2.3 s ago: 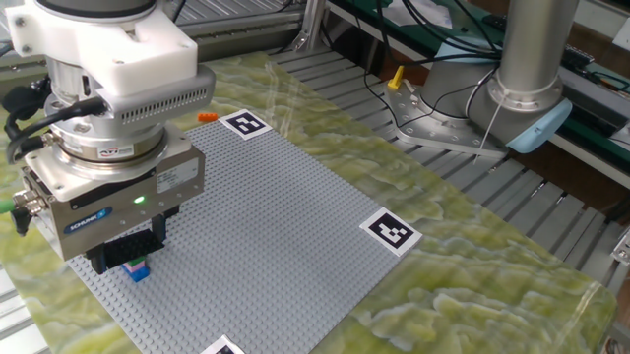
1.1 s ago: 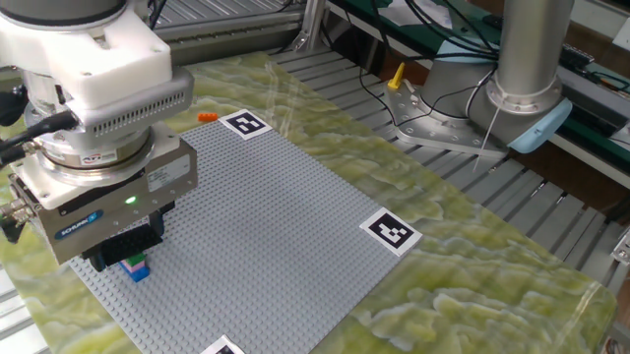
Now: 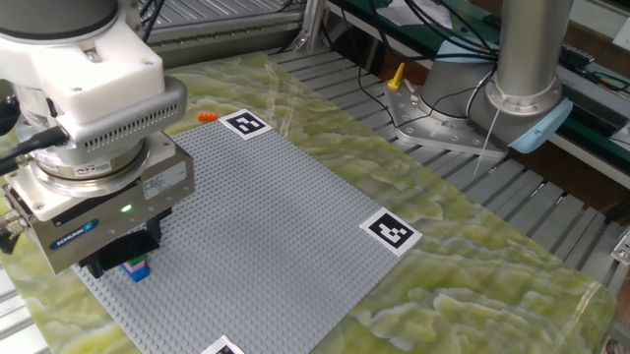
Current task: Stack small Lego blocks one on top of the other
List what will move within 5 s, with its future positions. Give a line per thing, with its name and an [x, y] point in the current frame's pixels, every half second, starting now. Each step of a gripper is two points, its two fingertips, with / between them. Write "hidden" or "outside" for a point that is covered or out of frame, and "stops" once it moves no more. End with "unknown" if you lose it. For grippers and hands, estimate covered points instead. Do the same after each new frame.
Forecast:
Schunk parallel gripper: [97, 273]/[156, 243] [95, 275]/[153, 242] [93, 275]/[151, 241] [93, 278]/[149, 243] [93, 280]/[147, 246] [94, 272]/[142, 244] [101, 263]/[125, 248] [85, 258]/[105, 249] [60, 252]/[101, 237] [49, 238]/[119, 214] [62, 236]/[131, 217]

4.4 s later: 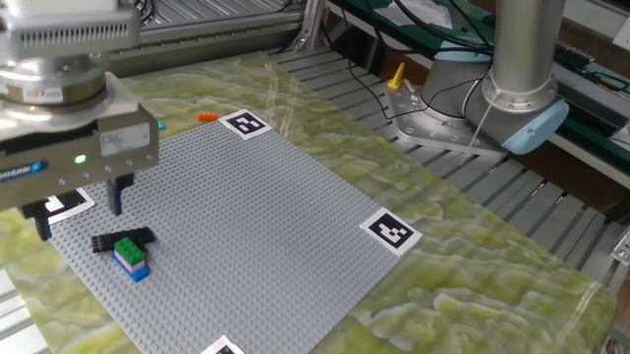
Schunk parallel gripper: [46, 238]/[116, 213] [60, 237]/[129, 216] [73, 235]/[141, 219] [76, 242]/[157, 225] [75, 248]/[160, 232] [75, 253]/[163, 235] [75, 255]/[165, 236] [75, 254]/[166, 236] [78, 252]/[167, 234] stops

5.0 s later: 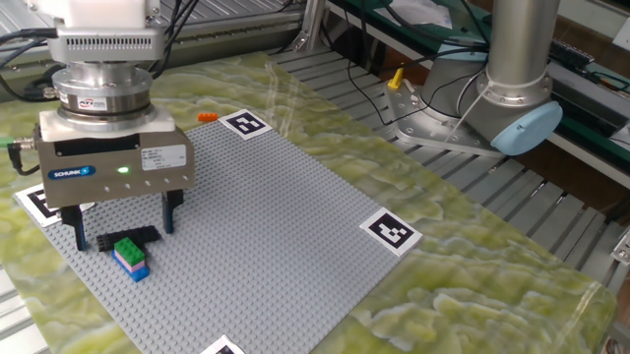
black Lego plate: [128, 238] [128, 238] [130, 238] [130, 238] [129, 235] [128, 227] [121, 219] [116, 219] [108, 226] [106, 237] [107, 255]
Schunk parallel gripper: [81, 249]/[169, 232] [90, 247]/[166, 233] [96, 247]/[163, 234] [96, 247]/[162, 234] [94, 244]/[162, 232] [94, 234]/[162, 225] [87, 227]/[157, 217] [79, 228]/[153, 217] [73, 227]/[146, 233] [81, 228]/[136, 256] [93, 240]/[133, 278]

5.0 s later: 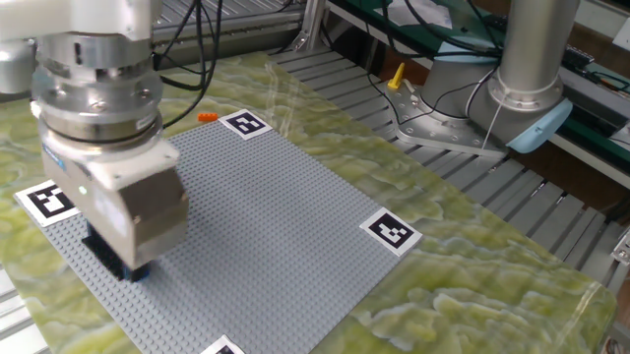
black Lego plate: [107, 255] [105, 257] [109, 249] [113, 246] [116, 249] stops
Schunk parallel gripper: [93, 240]/[133, 278] [93, 242]/[126, 282] [97, 234]/[130, 274] [101, 231]/[134, 270] [105, 234]/[137, 272] stops

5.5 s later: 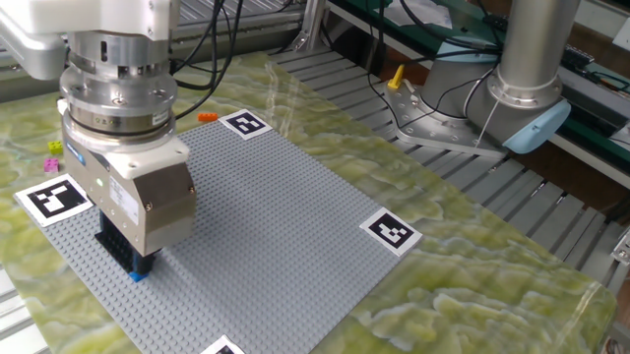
black Lego plate: [120, 250] [121, 251] [122, 255] [124, 255] [125, 254] [127, 250] [126, 239] [124, 238] [123, 240] stops
Schunk parallel gripper: [106, 234]/[142, 272] [107, 236]/[143, 273] [108, 239]/[144, 277] [109, 240]/[146, 277] [110, 238]/[147, 275] [113, 234]/[149, 271] [111, 223]/[149, 258] [110, 222]/[145, 258] [112, 224]/[143, 263] stops

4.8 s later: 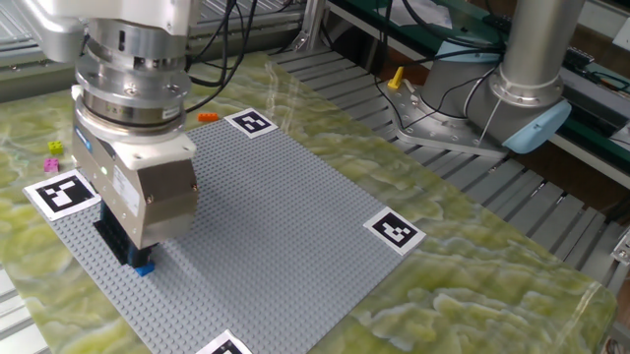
black Lego plate: [117, 239] [121, 240] [113, 242] [114, 243] [121, 245] [130, 247] stops
Schunk parallel gripper: [107, 224]/[138, 265] [109, 225]/[142, 265] [101, 227]/[136, 267] [101, 227]/[136, 268] [108, 229]/[142, 270] [117, 231]/[150, 271] stops

